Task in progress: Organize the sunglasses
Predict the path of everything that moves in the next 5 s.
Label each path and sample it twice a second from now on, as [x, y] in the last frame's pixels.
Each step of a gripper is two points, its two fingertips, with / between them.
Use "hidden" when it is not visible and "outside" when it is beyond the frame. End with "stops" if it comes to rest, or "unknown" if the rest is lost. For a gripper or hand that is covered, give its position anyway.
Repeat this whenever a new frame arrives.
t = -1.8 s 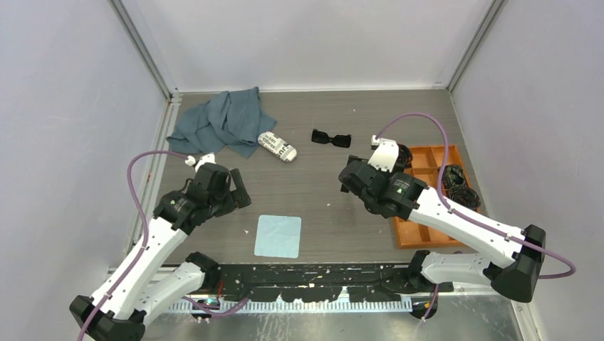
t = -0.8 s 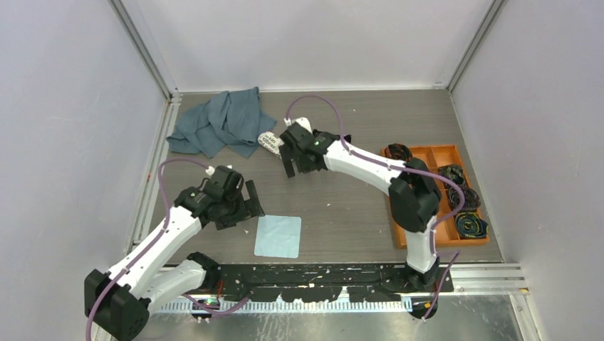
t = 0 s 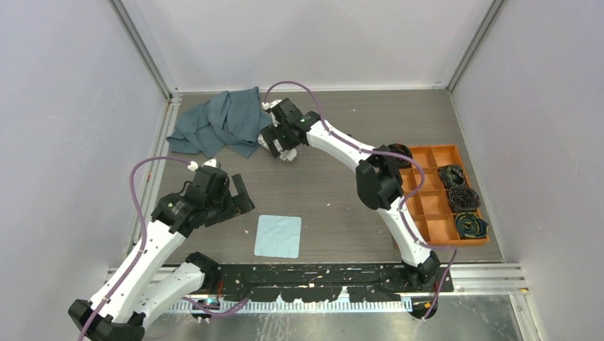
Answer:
printed glasses case: [277, 146] [278, 147] [287, 160] [305, 183] [314, 194] [314, 194] [315, 194] [314, 194] [315, 194] [310, 188] [312, 176]
robot's left gripper: [225, 216]/[253, 205] [223, 221]/[250, 210] [222, 222]/[249, 211] [223, 223]/[252, 213] [226, 209]/[255, 199] [254, 201]/[284, 198] [292, 195]/[320, 194] [302, 197]/[327, 195] [306, 196]/[324, 195] [301, 195]/[317, 191] [308, 180]/[317, 176]
robot's right gripper: [275, 153]/[295, 141] [276, 159]/[295, 146] [283, 165]/[298, 155] [310, 192]/[329, 187] [285, 196]/[311, 192] [338, 178]/[365, 184] [353, 183]/[380, 190] [353, 184]/[380, 192] [351, 187]/[379, 193] [348, 184]/[374, 191] [328, 155]/[342, 167]

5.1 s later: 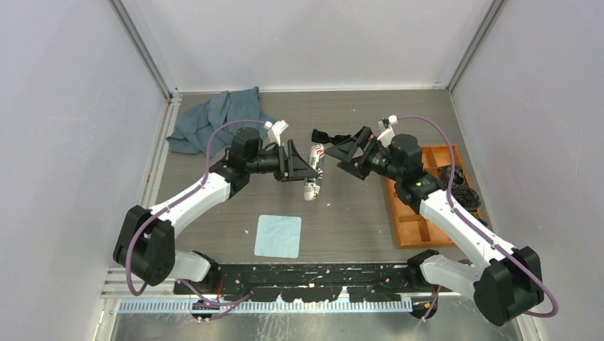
printed glasses case: [314, 172] [315, 168] [315, 166] [313, 165] [309, 170] [307, 173] [306, 177] [304, 182] [302, 186] [299, 186] [305, 180]
robot's left gripper: [309, 177]/[317, 174] [312, 175]/[316, 171] [313, 170]/[315, 165] [312, 170]/[314, 165] [303, 173]/[308, 169] [300, 176]/[306, 173] [296, 176]/[306, 174] [292, 183]/[304, 182] [289, 186]/[303, 186] [286, 186]/[300, 187] [285, 178]/[309, 179]
robot's right gripper: [327, 151]/[338, 163] [324, 151]/[328, 164] [316, 152]/[317, 162] [316, 151]/[315, 159] [317, 158]/[319, 166] [315, 161]/[320, 170] [314, 162]/[321, 172] [312, 172]/[323, 182] [310, 176]/[321, 185] [307, 176]/[318, 185] [306, 170]/[318, 179]

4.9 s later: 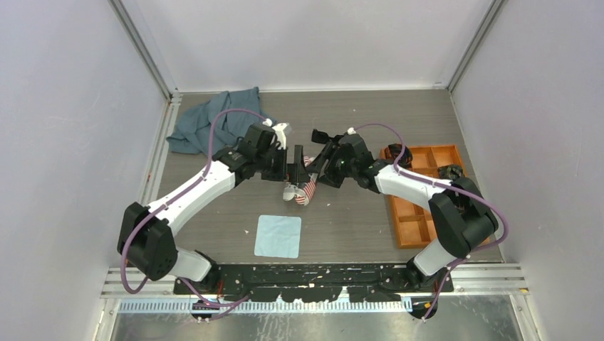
printed glasses case: [302, 181] [324, 176] [331, 185] [324, 186] [313, 187] [288, 191] [284, 192] [284, 193] [282, 195] [285, 191] [275, 182]
robot's left gripper: [285, 178]/[309, 179] [266, 177]/[292, 177] [240, 180]/[268, 177] [235, 188]/[264, 184] [234, 190]/[263, 186] [236, 193]/[264, 188] [238, 197]/[266, 190] [246, 211]/[269, 196] [258, 210]/[276, 193] [273, 197]/[277, 194] [264, 172]/[267, 171]
robot's right gripper: [306, 170]/[318, 180] [322, 165]/[339, 170] [324, 174]/[342, 170] [323, 178]/[340, 172] [305, 178]/[324, 173] [294, 155]/[321, 155] [320, 179]/[346, 180] [324, 181]/[350, 184] [325, 182]/[351, 184] [324, 183]/[350, 186] [330, 177]/[355, 182]

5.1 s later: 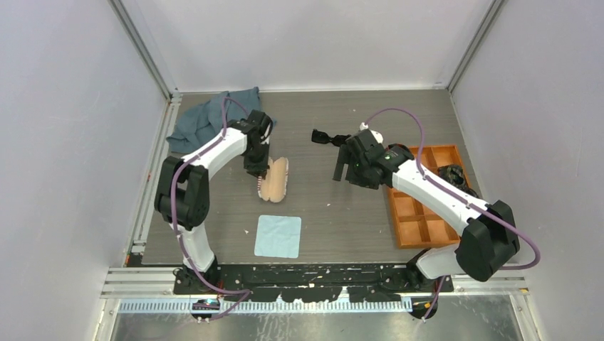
robot's left gripper: [260, 177]/[264, 177] [247, 169]/[267, 173] [235, 188]/[256, 186] [234, 234]/[254, 226] [237, 245]/[256, 238] [238, 245]/[258, 238] [239, 249]/[255, 244] [251, 253]/[258, 249] [257, 250]/[258, 250] stops
robot's right gripper: [335, 179]/[360, 184] [338, 186]/[362, 191] [310, 216]/[332, 214] [297, 230]/[319, 228] [295, 233]/[317, 231] [298, 231]/[317, 230] [299, 231]/[313, 231] [297, 233]/[311, 232] [299, 233]/[313, 233] [294, 241]/[307, 243] [295, 245]/[303, 248]

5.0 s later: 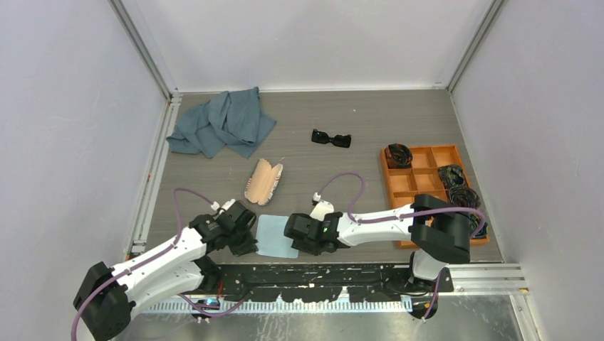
light blue cleaning cloth: [277, 236] [277, 236] [277, 236] [278, 236] [282, 234] [276, 237] [275, 237] [275, 237] [295, 225] [317, 194] [307, 220]
robot's left gripper: [255, 248]/[256, 248] [254, 247]/[254, 246] [253, 248]/[254, 248] [265, 236]/[266, 236] [269, 229]/[269, 229] [255, 249]/[256, 248] [258, 247]/[258, 246] [257, 248]/[258, 248] [275, 230]/[276, 230] [305, 187]/[306, 187] [289, 238]/[289, 238]
robot's right gripper: [295, 245]/[303, 248] [292, 250]/[298, 252] [294, 252]/[294, 252] [308, 237]/[308, 237] [295, 239]/[303, 240] [287, 253]/[295, 253] [287, 255]/[291, 255] [291, 253]/[291, 253] [316, 223]/[316, 223] [339, 182]/[339, 182] [341, 233]/[347, 235]

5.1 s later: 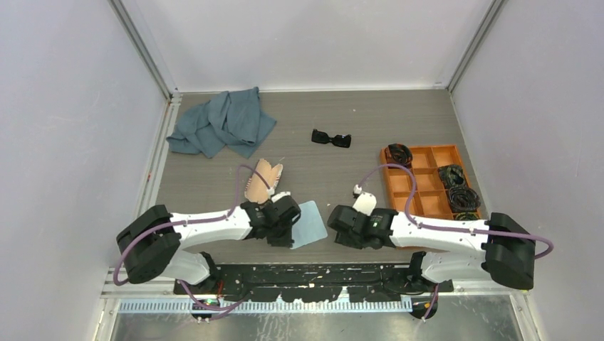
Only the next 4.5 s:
light blue cleaning cloth: [305, 225] [304, 227] [303, 228] [302, 229] [303, 229] [306, 228] [308, 237] [312, 252] [343, 232] [320, 189]
robot's left gripper: [290, 244]/[291, 244] [291, 244]/[291, 243] [283, 246]/[284, 246] [284, 246]/[284, 246] [283, 246]/[284, 246] [290, 236]/[290, 236] [291, 239]/[292, 239] [287, 252]/[288, 252] [284, 226]/[285, 226] [279, 209]/[280, 209]
robot's right gripper: [338, 238]/[346, 240] [327, 236]/[337, 238] [320, 234]/[328, 236] [321, 239]/[326, 240] [322, 239]/[323, 239] [330, 229]/[330, 229] [332, 233]/[332, 233] [337, 244]/[337, 244] [349, 216]/[349, 216] [325, 182]/[325, 182]

